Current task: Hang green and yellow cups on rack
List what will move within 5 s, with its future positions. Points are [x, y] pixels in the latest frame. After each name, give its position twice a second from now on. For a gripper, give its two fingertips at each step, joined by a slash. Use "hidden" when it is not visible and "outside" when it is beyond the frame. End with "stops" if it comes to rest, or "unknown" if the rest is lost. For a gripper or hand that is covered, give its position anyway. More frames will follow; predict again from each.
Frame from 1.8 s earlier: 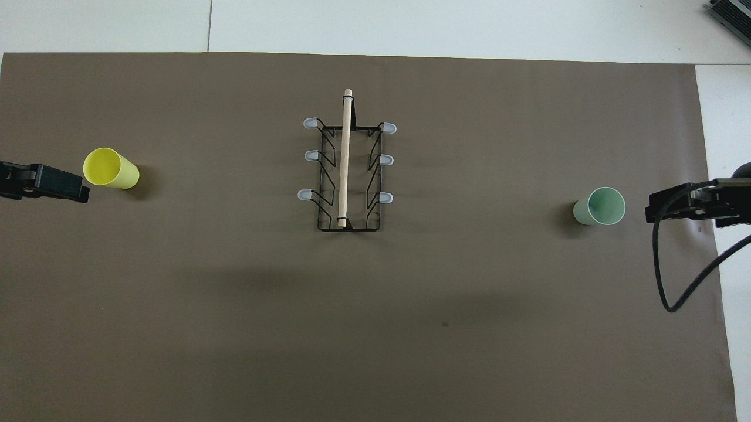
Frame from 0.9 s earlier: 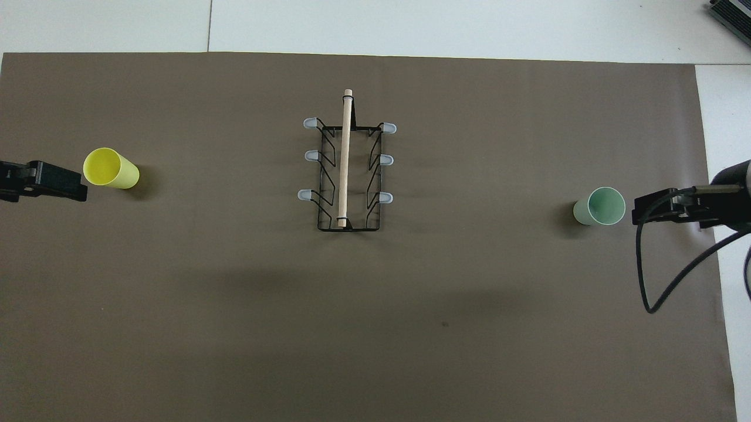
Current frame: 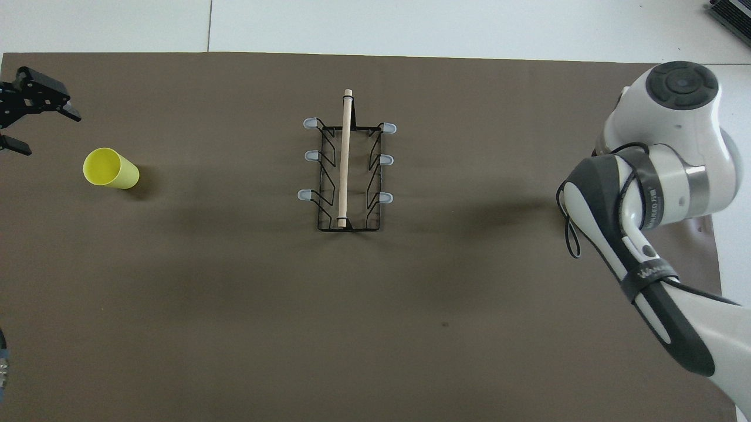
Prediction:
yellow cup: [110, 169] [110, 169] [110, 169] [110, 169] [110, 169] [112, 167] [114, 164] [122, 155] [123, 143] [114, 134] [135, 142]
green cup: hidden [600, 206] [600, 206] [600, 206] [600, 206] [601, 205] [608, 204] [600, 198] [594, 195] [540, 170] [535, 165]
robot's left gripper: [73, 116]/[27, 148] [71, 97]/[44, 139] [51, 107]/[40, 150] [60, 120]/[63, 160] [69, 142]/[82, 179] [86, 158]/[107, 191] [105, 154]/[130, 183] [120, 146]/[144, 175] [130, 132]/[149, 155] [114, 119]/[128, 148] [126, 120]/[130, 153]
robot's right gripper: [620, 171]/[577, 191] [589, 174]/[573, 215] [565, 185]/[573, 226] [566, 190]/[581, 229] [575, 188]/[592, 226] [585, 184]/[603, 220] [594, 189]/[606, 216] [596, 185]/[595, 216] [573, 177]/[563, 209] [553, 160]/[534, 191] [544, 153]/[520, 185]

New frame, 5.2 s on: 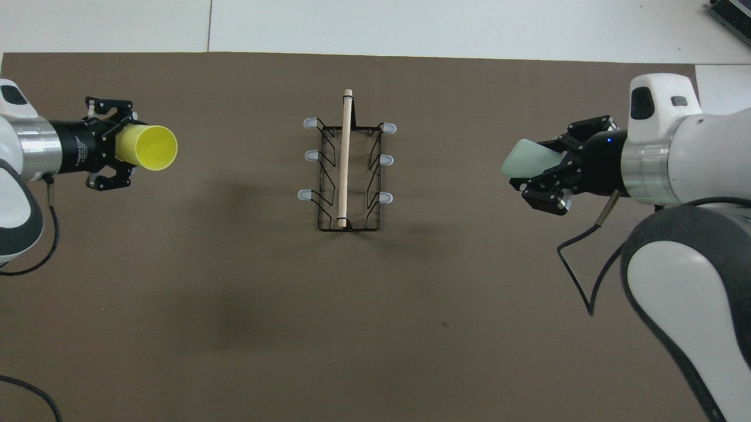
yellow cup: [147, 147] [218, 165] hidden hidden [277, 175] [287, 181] hidden [307, 202] stops
green cup: [533, 162] [522, 150] [527, 165] [512, 176] [477, 182] [427, 191] [415, 192] [405, 190] [391, 193] [388, 190] [386, 185]
robot's left gripper: [146, 124]/[145, 156] [218, 140]/[201, 166] [266, 157]/[239, 176] [278, 154]/[251, 173] [284, 156]/[257, 175] [296, 164]/[268, 182] [302, 150]/[260, 179] [257, 158]/[203, 170] [195, 186]/[134, 181] [129, 195]/[69, 188] [82, 193]/[18, 183]
robot's right gripper: [539, 150]/[517, 182] [523, 137]/[504, 171] [525, 155]/[509, 190] [510, 158]/[494, 193] [480, 161]/[466, 196] [420, 173]/[406, 207] [411, 172]/[399, 207] [402, 171]/[391, 205] [387, 174]/[375, 208] [386, 172]/[373, 205] [383, 165]/[369, 198]

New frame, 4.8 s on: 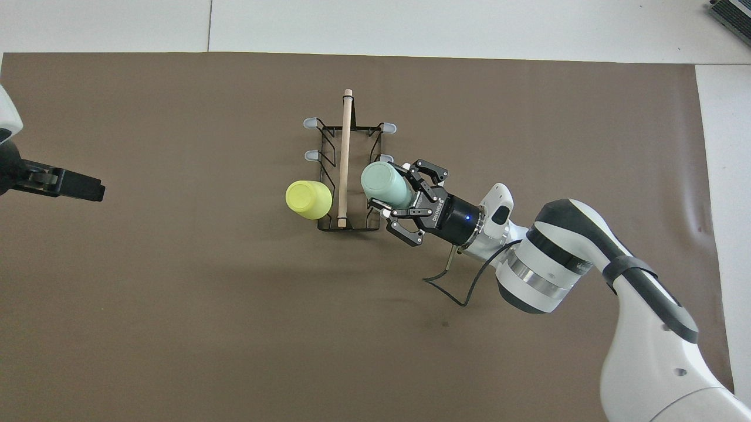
green cup: [386, 185] [386, 185] [386, 187] [386, 193] [383, 200] stops
robot's left gripper: [96, 192]/[33, 182] [73, 196]/[9, 188] [63, 198]/outside [64, 201]/outside [64, 202]/[0, 193] [64, 202]/outside [60, 203]/outside [54, 204]/outside stops
robot's right gripper: [385, 166]/[371, 198] [383, 166]/[369, 198] [385, 169]/[370, 199] [395, 166]/[374, 205] [410, 143]/[384, 185] [462, 127]/[432, 174] [519, 123]/[496, 172] [567, 128]/[557, 177] [583, 152]/[579, 200] [615, 159]/[597, 207] [657, 159]/[609, 191]

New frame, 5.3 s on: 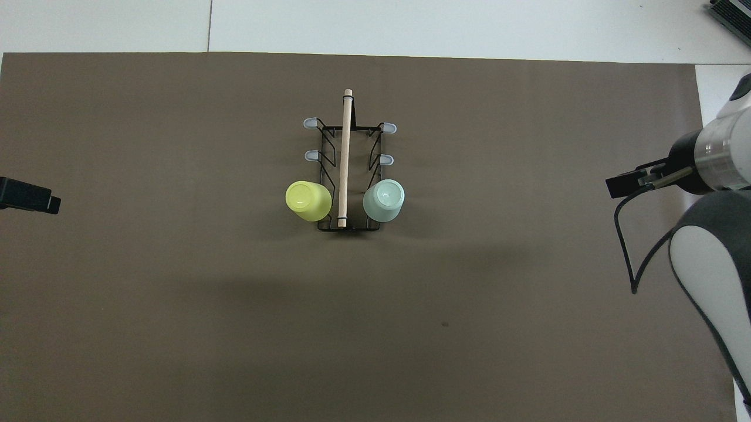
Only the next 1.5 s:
robot's right gripper: [673, 166]/[615, 184] [708, 194]/[643, 195] [702, 201]/[639, 202] [703, 206]/[639, 206]

